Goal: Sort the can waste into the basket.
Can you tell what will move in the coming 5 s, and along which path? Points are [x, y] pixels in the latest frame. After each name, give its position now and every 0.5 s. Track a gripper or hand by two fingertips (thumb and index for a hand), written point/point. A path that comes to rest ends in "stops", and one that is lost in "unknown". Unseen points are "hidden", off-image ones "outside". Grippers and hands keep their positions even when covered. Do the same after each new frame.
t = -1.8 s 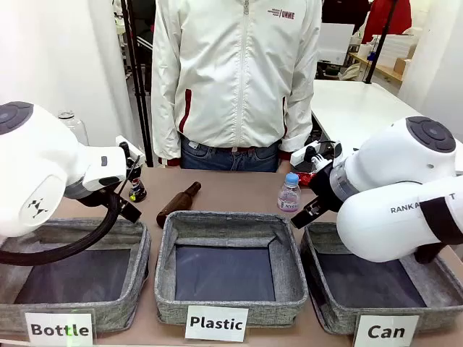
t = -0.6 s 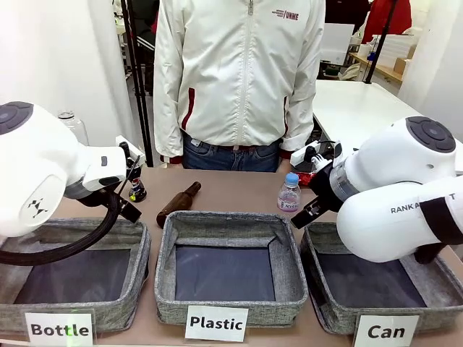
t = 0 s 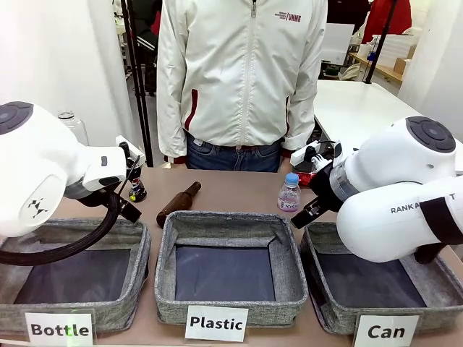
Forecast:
brown glass bottle: hidden [363, 200] [363, 200] [363, 200] [362, 198] [358, 184] [354, 171] [303, 152] [239, 131] [212, 148] [130, 208]
hand on the left: [184, 179]/[179, 189] [184, 179]/[179, 189] [183, 180]/[177, 189] [181, 181]/[176, 190] [180, 181]/[174, 191] [180, 180]/[174, 190] [179, 179]/[174, 189] [200, 156]/[197, 171] [226, 126]/[227, 149] [218, 137]/[205, 160] [145, 195]/[115, 212]
hand on the right: [278, 176]/[281, 187] [277, 176]/[281, 187] [273, 171]/[276, 180] [269, 165]/[272, 174] [273, 161]/[277, 169] [310, 163]/[321, 168] [346, 166]/[365, 167] [302, 146]/[310, 156] [238, 120]/[231, 143] [239, 134]/[229, 153] [260, 160]/[262, 167]
robot's left gripper: [136, 221]/[111, 203] [133, 207]/[105, 191] [42, 176]/[23, 181] outside outside outside outside [86, 174]/[74, 187] [106, 166]/[86, 172] [109, 170]/[91, 176] [3, 136]/[3, 152]
robot's right gripper: [316, 207]/[292, 224] [329, 203]/[307, 219] [423, 185]/[408, 169] outside outside stops

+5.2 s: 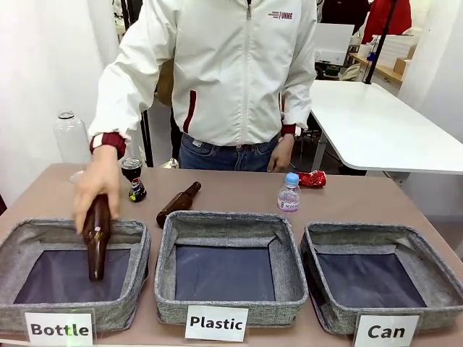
brown glass bottle: [97, 232] [95, 263] [87, 268] [68, 275] [57, 278] stops
small plastic bottle with blue cap: [289, 198] [289, 198] [289, 198] [289, 198] [289, 198] [289, 198] [289, 198] [289, 198] [289, 199] [290, 200] [266, 182]
hand on the left: [116, 218]/[79, 233] [103, 243]/[80, 264] [146, 158]/[127, 176] [183, 147]/[179, 155] [163, 178]/[157, 187] outside outside outside outside [175, 178]/[169, 187] [178, 178]/[172, 187]
hand on the right: [268, 170]/[275, 173] [279, 171]/[284, 177] [268, 172]/[273, 180] [259, 174]/[264, 183] [255, 174]/[259, 183] [254, 176]/[258, 185] [253, 175]/[256, 185] [251, 163]/[252, 172] [256, 160]/[260, 171] [270, 191]/[292, 204] [258, 174]/[259, 194]
robot's left gripper: outside outside outside [15, 169]/[2, 180] [83, 182]/[60, 184] [114, 192]/[92, 189] [115, 195]/[94, 192] [129, 195]/[109, 193] [134, 199]/[115, 196] [144, 192]/[124, 190] [147, 186]/[127, 182]

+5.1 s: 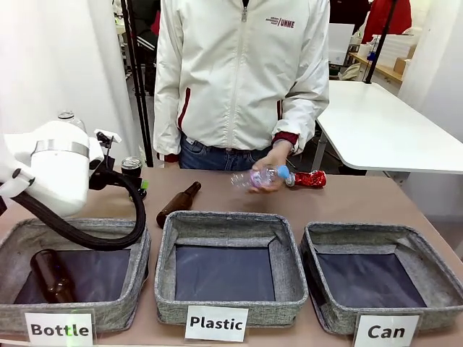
small plastic bottle with blue cap: [260, 178] [254, 194] [248, 210] [243, 243] [240, 288] [241, 276] stops
crushed black Pepsi can: [134, 179] [137, 179] [140, 178] [116, 184] [75, 194] hidden [2, 187] [150, 205] [331, 233] [373, 253] [362, 256]
hand on the left: [179, 178]/[173, 187] [179, 175]/[173, 185] [180, 173]/[174, 184] [179, 172]/[174, 183] [178, 171]/[173, 183] [174, 174]/[168, 185] [165, 179]/[160, 189] outside outside [154, 179]/[148, 188] [132, 172]/[122, 176]
hand on the right: [254, 168]/[250, 189] [254, 185]/[239, 205] [255, 203]/[229, 221] [258, 214]/[224, 226] [265, 221]/[224, 223] [267, 196]/[225, 200] [240, 154]/[233, 164] [264, 174]/[268, 184] outside outside outside
robot's left gripper: [147, 186]/[128, 182] [150, 182]/[135, 178] [148, 182]/[141, 180] [141, 175]/[135, 173] [87, 198]/[88, 196] outside outside [135, 213]/[149, 207] [323, 243]/[326, 232] [366, 262]/[366, 251] [392, 261]/[386, 233]

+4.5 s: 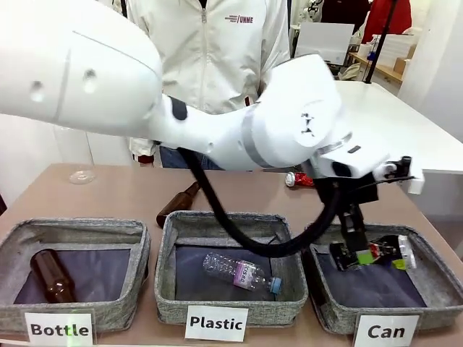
small plastic bottle with blue cap: [242, 273] [242, 273] [242, 273] [242, 273] [242, 273] [242, 273] [242, 273] [239, 277] [231, 286] [216, 289] [216, 287]
large clear plastic bottle: [74, 148] [74, 148] [74, 148] [74, 148] [97, 156] [156, 148] [202, 156] [219, 205] [242, 272] [227, 255] [223, 257]
crushed black Pepsi can: [373, 253] [362, 256] [352, 260] [356, 263] [353, 260] stops
hand on the left: [154, 179]/[148, 188] [132, 172]/[122, 176] [109, 166]/[95, 165] [88, 135]/[56, 135] [111, 145]/[83, 153] [161, 132]/[158, 155] [201, 141]/[208, 167] [212, 171]/[203, 192] [218, 169]/[198, 202] [195, 162]/[192, 184] [179, 166]/[168, 174]
robot's left gripper: [366, 262]/[366, 251] [392, 261]/[386, 233] [395, 265]/[390, 238] [388, 240]/[378, 215] [327, 173]/[313, 167] [177, 96]/[177, 115] [5, 83]/[27, 121] outside/[13, 140] outside/[15, 133] stops
robot's right gripper: outside outside outside outside outside outside outside outside outside outside [439, 185]/[418, 155]

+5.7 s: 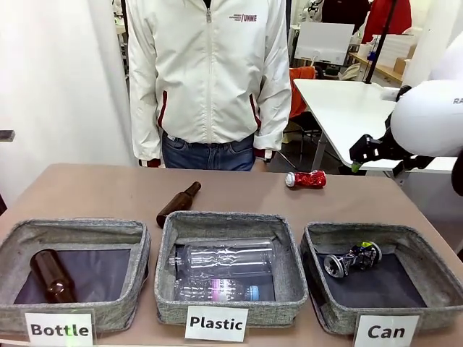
brown glass bottle: [178, 205] [178, 205] [178, 205] [178, 205] [178, 205] [181, 189] [185, 172] [181, 164] [152, 193] [122, 221] [106, 261]
hand on the left: outside outside outside [171, 178]/[166, 187] [199, 160]/[195, 169] [191, 155]/[188, 171] [184, 150]/[182, 172] [174, 152]/[170, 179] [157, 177]/[136, 205] [140, 202]/[103, 232] [119, 239]/[104, 261]
hand on the right: [251, 176]/[255, 186] [252, 177]/[257, 187] [255, 177]/[259, 187] [262, 180]/[266, 190] [267, 181]/[271, 191] [267, 180]/[272, 190] [267, 179]/[272, 189] [268, 178]/[272, 189] stops
robot's left gripper: outside/[14, 134] outside/[14, 134] outside/[14, 134] outside/[14, 134] outside/[14, 134] outside/[14, 134] outside/[14, 134] outside/[14, 134] outside/[14, 134] outside/[14, 134] outside
robot's right gripper: [391, 177]/[352, 170] [389, 176]/[350, 172] [351, 164]/[320, 164] [330, 166]/[302, 168] [330, 166]/[302, 168] [330, 165]/[304, 170] [330, 165]/[304, 170] [328, 165]/[305, 172] [309, 170]/[306, 186] [310, 163]/[322, 182] [306, 170]/[316, 189]

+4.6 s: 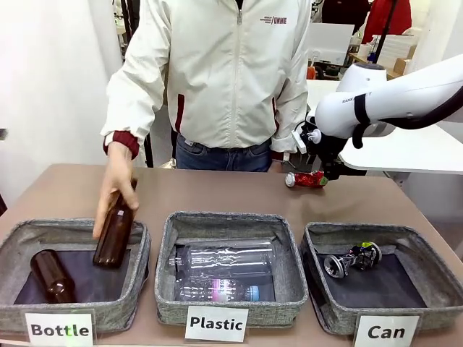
brown glass bottle: [116, 227] [103, 270] [101, 270] [99, 271] stops
crushed red can: [306, 179] [306, 179] [306, 179] [306, 179] [306, 179] [308, 182] [309, 181] [317, 181] [348, 192] [378, 204] [402, 226]
hand on the left: [136, 207]/[96, 237] [114, 247]/[106, 267] [134, 219]/[126, 234] [153, 190]/[145, 201] [172, 162]/[164, 168] [162, 173]/[156, 181] outside outside outside outside outside
hand on the right: [268, 177]/[272, 187] [268, 174]/[272, 184] [263, 176]/[268, 186] [259, 178]/[263, 188] [255, 180]/[259, 190] [251, 178]/[256, 189] [252, 178]/[257, 188] [255, 180]/[259, 190] [260, 181]/[265, 192] [266, 183]/[270, 193] outside
robot's left gripper: outside/[7, 132] outside outside outside outside outside stops
robot's right gripper: [309, 166]/[321, 185] [305, 170]/[314, 189] [302, 174]/[311, 192] [302, 174]/[311, 192] [302, 176]/[310, 194] [304, 187]/[308, 195] [307, 189]/[308, 192] [308, 190]/[308, 191] [333, 177]/[333, 177] [370, 209]/[370, 209] [401, 250]/[401, 250]

